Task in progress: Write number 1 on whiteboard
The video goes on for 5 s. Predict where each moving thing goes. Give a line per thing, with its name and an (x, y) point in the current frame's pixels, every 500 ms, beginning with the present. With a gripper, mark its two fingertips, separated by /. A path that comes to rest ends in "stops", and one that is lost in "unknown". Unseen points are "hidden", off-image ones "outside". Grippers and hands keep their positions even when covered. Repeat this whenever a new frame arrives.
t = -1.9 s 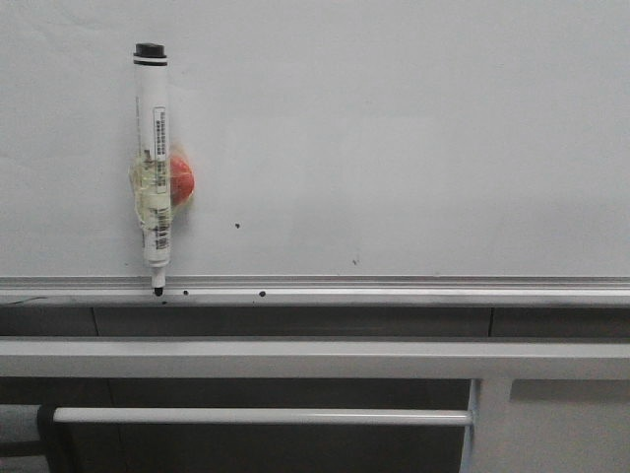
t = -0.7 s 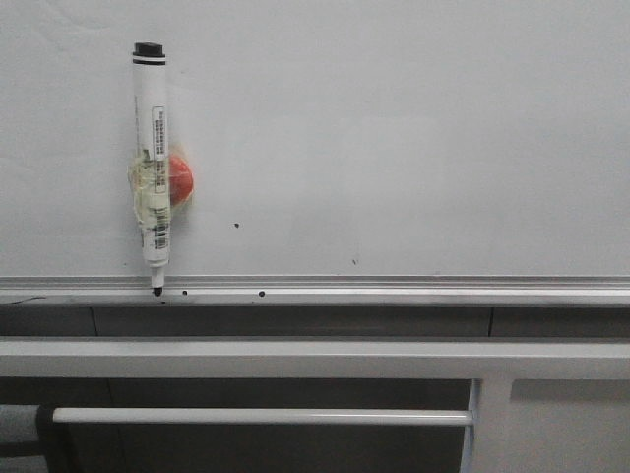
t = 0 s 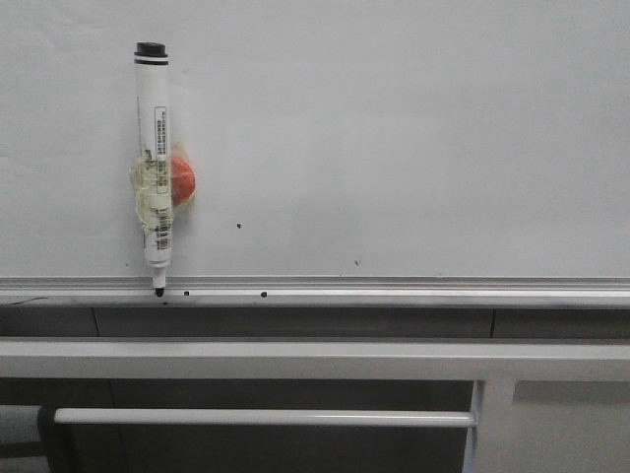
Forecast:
white marker with taped red magnet: (156, 166) (156, 166) (156, 166) (156, 166) (156, 166) (156, 166) (156, 166) (156, 166) (156, 166) (148, 164) (173, 161)
left gripper: outside outside outside outside outside outside (77, 204)/(65, 199) (119, 206)/(106, 202) (177, 227)/(142, 222) (193, 253)/(162, 238) (206, 298)/(213, 246)

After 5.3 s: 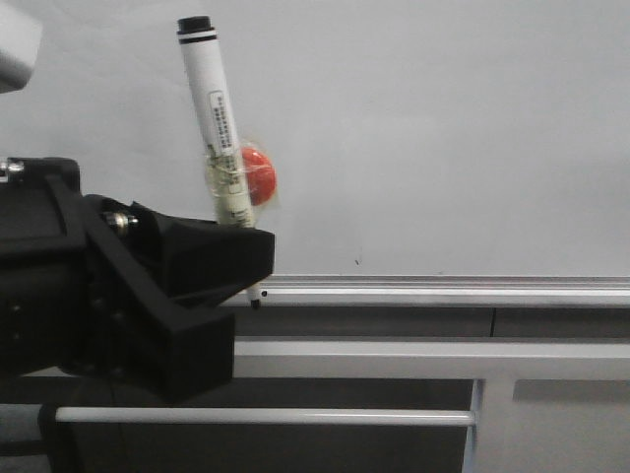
white marker with taped red magnet: (224, 160) (292, 192) (300, 294) (301, 273) (302, 251) (305, 234) (313, 229) (315, 156) (434, 128) (552, 81) (618, 39)
left gripper: (232, 345)/(268, 253) (300, 307)/(271, 276) (244, 409)/(224, 360) (248, 376)/(230, 323) (253, 343)/(235, 287) (255, 318)/(239, 259) (253, 320)/(237, 262) (218, 308)/(207, 208) (82, 184)/(88, 142) (23, 131)/(26, 108) (3, 106)/(0, 91)
right gripper: outside outside outside outside outside (316, 213)/(343, 207) (343, 201)/(362, 195) (344, 123)/(368, 119) (487, 99)/(509, 93) outside outside

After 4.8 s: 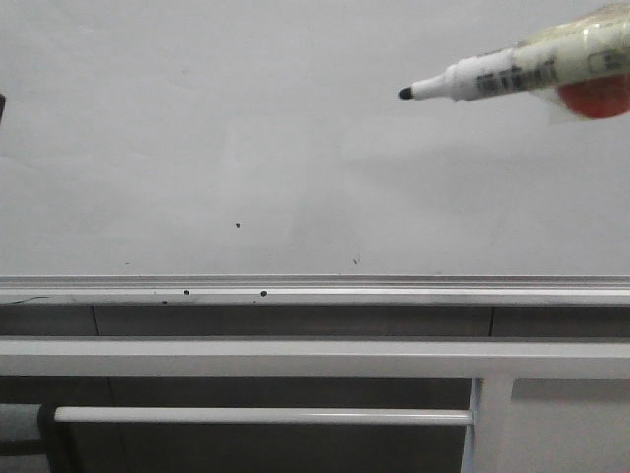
white marker with taped red magnet: (618, 45) (618, 30) (618, 15) (605, 48) (554, 137) (493, 218) (438, 232) (364, 163) (344, 138) (332, 116) (307, 109)
left gripper: (1, 110)/(0, 94) (5, 100)/(1, 86) (9, 89)/(2, 78) (10, 87)/(2, 77) (14, 83)/(5, 73) (93, 141)/(67, 96) (214, 257)/(166, 154) (246, 310)/(200, 190) (258, 277)/(209, 170) (257, 241)/(217, 161) (229, 230)/(219, 183)
right gripper: outside outside outside outside (589, 127)/(604, 129) (532, 205)/(554, 201) (482, 205)/(507, 198) (403, 116)/(433, 118) (381, 88)/(412, 94) (368, 66)/(400, 78) (363, 55)/(396, 69)

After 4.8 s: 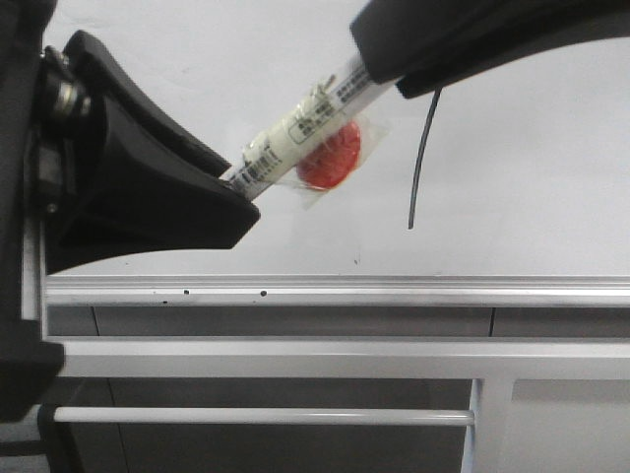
white marker with taped red magnet: (323, 108) (282, 111) (242, 113) (186, 104) (125, 114) (117, 135) (120, 132) (120, 127) (105, 134) (103, 144) (107, 149)
left gripper: (250, 221)/(226, 173) (198, 244)/(207, 197) (145, 267)/(187, 221) (99, 273)/(159, 231) (136, 275)/(135, 241) (184, 269)/(128, 248) (211, 239)/(127, 229) (232, 220)/(131, 211) (224, 215)/(122, 208) (223, 221)/(123, 213) (221, 220)/(127, 208)

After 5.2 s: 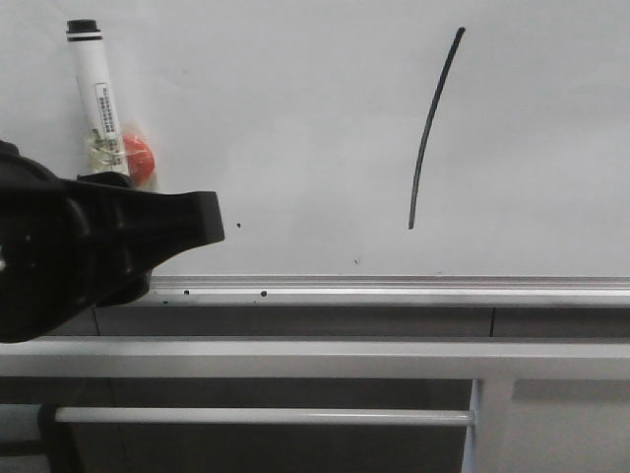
left gripper: (219, 217)/(128, 202) (223, 233)/(132, 205) (165, 228)/(81, 204) (64, 205)/(52, 179) outside outside outside outside outside outside outside

